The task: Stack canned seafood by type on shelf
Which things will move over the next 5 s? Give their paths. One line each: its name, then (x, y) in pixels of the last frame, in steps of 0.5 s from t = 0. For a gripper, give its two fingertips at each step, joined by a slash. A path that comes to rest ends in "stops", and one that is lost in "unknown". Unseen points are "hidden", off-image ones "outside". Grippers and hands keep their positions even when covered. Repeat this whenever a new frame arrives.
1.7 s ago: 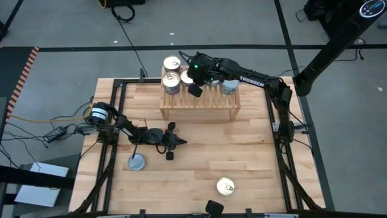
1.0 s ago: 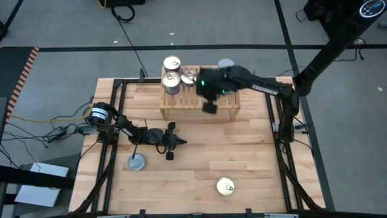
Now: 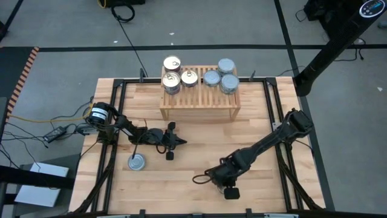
small can with silver pull-tab lid: (226, 186) (222, 182) (216, 175) (210, 168) hidden hidden (202, 157) (202, 157) (202, 156) (202, 154) (202, 147)
robot's left gripper: (187, 143)/(187, 143) (187, 146)/(187, 146) (188, 150)/(188, 150) (188, 150)/(188, 150) (188, 149)/(188, 149) (194, 148)/(193, 150) (198, 148)/(198, 149) (199, 150)/(199, 151) (198, 149)/(198, 150) stops
robot's right gripper: (225, 186)/(225, 186) (225, 184)/(225, 184) (217, 173)/(217, 173) (208, 163)/(208, 163) (211, 165)/(211, 165) (210, 164)/(210, 164) (207, 165)/(207, 165) (206, 165)/(206, 165) (207, 166)/(206, 166) (210, 164)/(210, 164) (211, 164)/(211, 164)

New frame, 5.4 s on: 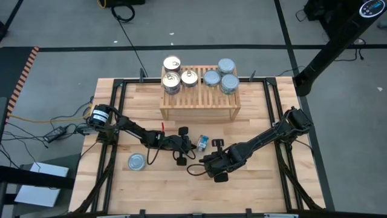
robot's left gripper: (197, 147)/(197, 148) (193, 144)/(193, 145) stops
robot's right gripper: (212, 161)/(212, 160) (210, 155)/(210, 154) (201, 151)/(201, 151) (200, 149)/(200, 145) (207, 147)/(204, 134) (211, 141)/(205, 129) (210, 139)/(203, 127) (212, 140)/(205, 129) (213, 138)/(207, 128) stops

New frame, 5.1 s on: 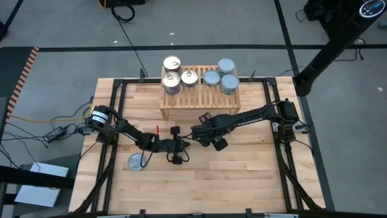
small can with silver pull-tab lid: hidden hidden (194, 109) (198, 89) (191, 72) stops
robot's right gripper: (212, 137)/(208, 129) (206, 140)/(202, 132) (196, 124)/(194, 117) (198, 98)/(197, 91) (192, 80)/(192, 72) (190, 74)/(190, 66) (189, 75)/(188, 67) (192, 80)/(190, 70) stops

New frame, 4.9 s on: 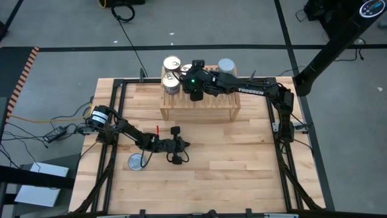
robot's left gripper: (190, 144)/(190, 144) (190, 144)/(190, 144) (190, 144)/(190, 144) (190, 144)/(190, 144) (190, 144)/(190, 144) (190, 144)/(190, 144) (190, 144)/(190, 144) (190, 146)/(190, 147) (191, 149)/(191, 150) (175, 155)/(175, 156) (148, 163)/(147, 163)
robot's right gripper: (190, 83)/(190, 71) (190, 81)/(191, 69) (190, 77)/(191, 70) (190, 75)/(190, 74) (193, 69)/(193, 69) (191, 73)/(191, 72) (186, 74)/(187, 73) (179, 103)/(179, 103) (193, 126)/(193, 126) (206, 141)/(206, 141) (207, 144)/(207, 144)

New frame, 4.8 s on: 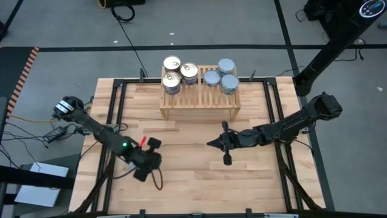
can with blue-grey lid: (137, 162) hidden hidden hidden (163, 159) (163, 159) (167, 160) (176, 160) (184, 161) (187, 158) (190, 156)
robot's left gripper: (160, 161)/(159, 162) (137, 166)/(136, 166) (136, 163)/(136, 163) (144, 164)/(144, 164) (161, 162)/(161, 162) (173, 159)/(173, 159) (160, 159)/(160, 159) (168, 164)/(168, 164) (182, 160)/(182, 160) (188, 150)/(189, 151) (183, 146)/(184, 150)

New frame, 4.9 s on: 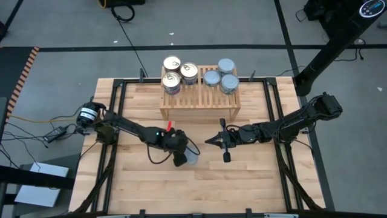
can with blue-grey lid: (190, 156) (190, 156) (189, 156) (188, 157) (188, 157) (188, 157) (187, 157) (189, 157) (187, 156) (186, 154) (181, 149)
robot's left gripper: (183, 147)/(184, 151) (183, 147)/(184, 151) (184, 149)/(184, 149) (187, 148)/(187, 148) (189, 148)/(189, 148) (192, 151)/(192, 151) (190, 147)/(190, 147) (186, 149)/(186, 151) (185, 148)/(185, 148) stops
robot's right gripper: (205, 142)/(205, 142) (205, 142)/(205, 142) (205, 142)/(205, 142) (205, 142)/(205, 142) (208, 151)/(207, 151) (198, 164)/(198, 163) (196, 166)/(196, 166) stops

